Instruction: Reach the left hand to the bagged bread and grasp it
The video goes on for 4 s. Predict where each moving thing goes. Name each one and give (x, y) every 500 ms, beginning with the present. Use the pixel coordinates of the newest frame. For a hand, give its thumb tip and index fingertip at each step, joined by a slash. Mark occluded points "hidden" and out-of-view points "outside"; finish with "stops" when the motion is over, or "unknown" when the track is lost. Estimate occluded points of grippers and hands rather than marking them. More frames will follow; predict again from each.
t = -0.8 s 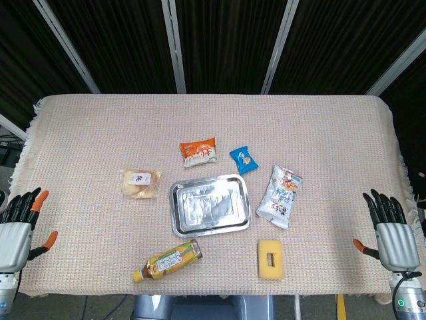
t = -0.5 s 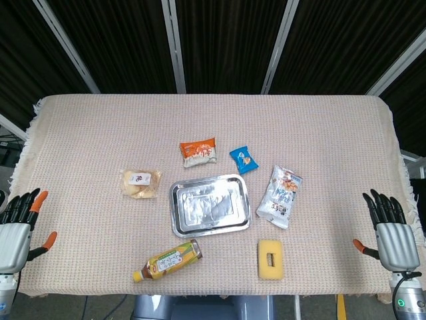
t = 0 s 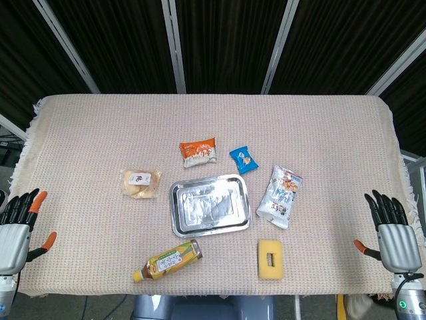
bagged bread: (141, 183) (141, 183) (141, 183) (141, 183) (141, 183) (142, 182) (145, 170) (177, 184) (208, 201)
left hand: (54, 234)/(45, 193) (57, 233)/(49, 193) (83, 224)/(85, 185) (111, 212)/(121, 170) (128, 201)/(139, 160) (140, 192)/(148, 167) (146, 179)/(149, 157) (173, 192)/(181, 167) (199, 207)/(214, 180)
right hand: (355, 241)/(365, 195) (355, 241)/(366, 195) (357, 242)/(367, 195) (359, 242)/(371, 195) (361, 243)/(374, 196) stops

